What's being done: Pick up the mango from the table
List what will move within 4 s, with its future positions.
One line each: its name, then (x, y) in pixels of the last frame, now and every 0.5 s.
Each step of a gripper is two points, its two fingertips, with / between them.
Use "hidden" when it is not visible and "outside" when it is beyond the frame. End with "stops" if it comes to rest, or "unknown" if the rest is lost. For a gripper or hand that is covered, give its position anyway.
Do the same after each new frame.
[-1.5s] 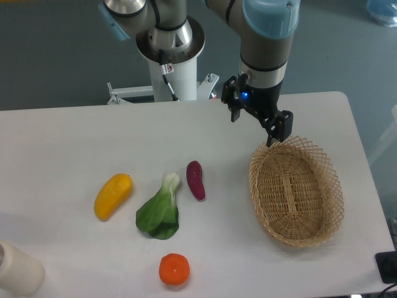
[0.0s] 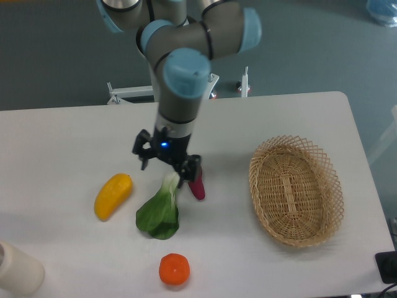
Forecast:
yellow mango: (113, 196) (113, 196) (113, 196) (112, 197) (114, 203) (129, 201) (156, 187) (173, 180) (175, 179)
gripper: (189, 184)/(155, 168) (137, 190)/(110, 174) (126, 199)/(100, 184) (121, 198)/(103, 188) (119, 199)/(103, 189) (140, 205)/(119, 196) (169, 182)/(148, 171) (185, 180)/(164, 169) (185, 179)/(164, 168)

